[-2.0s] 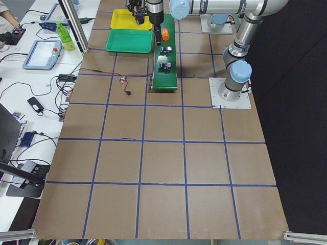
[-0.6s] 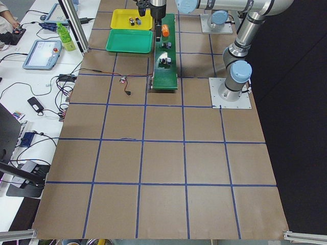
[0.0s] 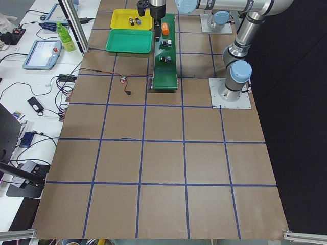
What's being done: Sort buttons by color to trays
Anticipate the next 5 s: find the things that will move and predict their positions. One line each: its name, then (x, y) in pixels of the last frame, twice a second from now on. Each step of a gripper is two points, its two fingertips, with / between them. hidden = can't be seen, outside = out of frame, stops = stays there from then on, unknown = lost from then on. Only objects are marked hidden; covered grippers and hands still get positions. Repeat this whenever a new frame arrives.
orange cylinder: (165, 29) (165, 27) (165, 26) (165, 25) (165, 23) (165, 22) (165, 21) (165, 19) (165, 18) stops
green push button: (166, 43) (166, 42) (166, 40) (166, 39) (166, 37) (166, 36) (166, 34) (166, 33) (166, 31) (166, 30) (166, 28)
green push button: (165, 59) (165, 57) (165, 56) (165, 54) (165, 52) (165, 50) (165, 49) (165, 47) (165, 45) (165, 44) (165, 42)
robot's right gripper: outside (155, 1)/outside (157, 4)/outside (158, 5)/outside (160, 7)/(160, 1) (161, 9)/(160, 3) (162, 13)/(161, 7) (162, 18)/(160, 12) (163, 24)/(162, 18) (166, 30)/(165, 23) (168, 32)/(167, 26)

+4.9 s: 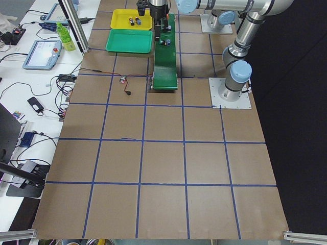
orange cylinder: (165, 16) (165, 15) (165, 13) (165, 12) (165, 11) (165, 10) (167, 9) (168, 8) (170, 8) stops
green push button: (166, 29) (162, 25) (157, 22) (152, 23) (145, 29) (138, 36) stops
green push button: (165, 42) (165, 41) (165, 40) (165, 38) (165, 36) (165, 35) (165, 33) (165, 32) (165, 30) (165, 29) (165, 28)
robot's right gripper: (168, 32)/(167, 26) (166, 32)/(166, 27) (161, 27)/(160, 24) (144, 25)/(144, 22) (138, 34)/(138, 31) (138, 30)/(138, 24) (151, 15)/(150, 7) (164, 13)/(163, 6) (168, 20)/(167, 13) (167, 25)/(167, 19) (167, 30)/(167, 24)

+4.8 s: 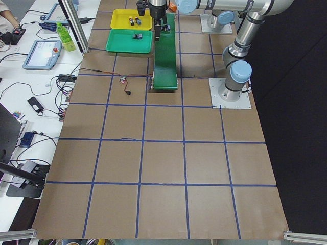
green push button: (165, 28) (165, 27) (161, 25) (151, 21) (144, 24) (140, 32) (136, 39) stops
robot's right gripper: (167, 28)/(166, 22) (167, 30)/(167, 25) (166, 29)/(166, 26) (154, 22)/(154, 20) (141, 33)/(141, 30) (139, 38)/(138, 35) (138, 38)/(138, 32) (140, 26)/(140, 20) (155, 4)/outside outside outside

